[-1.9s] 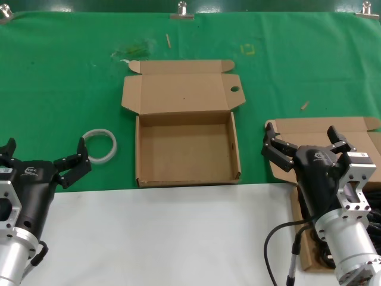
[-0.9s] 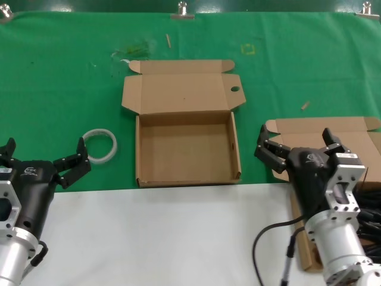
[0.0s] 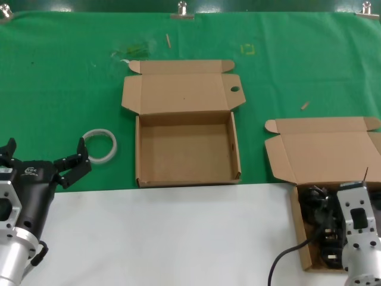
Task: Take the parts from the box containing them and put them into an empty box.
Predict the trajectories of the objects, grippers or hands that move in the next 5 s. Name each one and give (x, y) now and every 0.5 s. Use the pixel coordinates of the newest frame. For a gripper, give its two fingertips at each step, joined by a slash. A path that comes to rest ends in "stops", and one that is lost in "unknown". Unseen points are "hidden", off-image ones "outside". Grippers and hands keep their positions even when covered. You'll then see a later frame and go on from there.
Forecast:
coiled black cable: (339, 201) (339, 201) (340, 201) (341, 201) (343, 201) (352, 197) (356, 194) (352, 194) (348, 191) (336, 182) (324, 169)
cardboard box full of black cables: (335, 191) (335, 191) (336, 191) (337, 191) (340, 190) (352, 190) (358, 191) (357, 191) (354, 189) (339, 183) (333, 181)
robot's right gripper: (329, 197)/outside (324, 229)/(374, 197) (339, 226)/outside (341, 221)/outside (346, 219)/(380, 192) (352, 208)/(368, 195) (356, 201)/(361, 197) (348, 186)/(351, 184) (337, 177)/(340, 175) (337, 172)/(340, 170) (336, 162)/(339, 160)

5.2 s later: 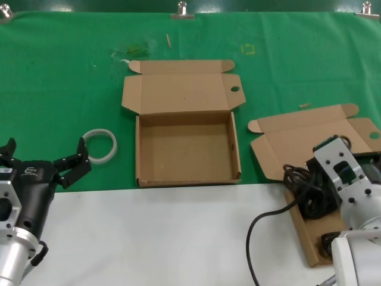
coiled black cable: (318, 163) (333, 143) (331, 127) (274, 125) (250, 106) (215, 121) (199, 110) (180, 118) (156, 135) stops
robot's right gripper: (339, 156)/(343, 154) (366, 137)/(370, 135) (344, 109)/(348, 106) (277, 88)/(280, 86) (249, 83)/(252, 80) (223, 78)/(225, 75) (189, 75)/(191, 72) (179, 76)/(181, 74) (188, 79)/(194, 72) (189, 85)/(205, 67) (197, 87)/(234, 61)

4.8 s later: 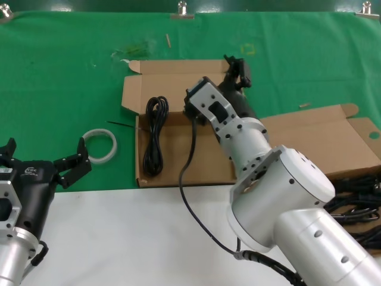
robot's right gripper: (192, 88)/(222, 61) (206, 89)/(255, 64) (224, 92)/(285, 77) (246, 100)/(308, 95) (267, 117)/(327, 119) (272, 122)/(332, 126) stops

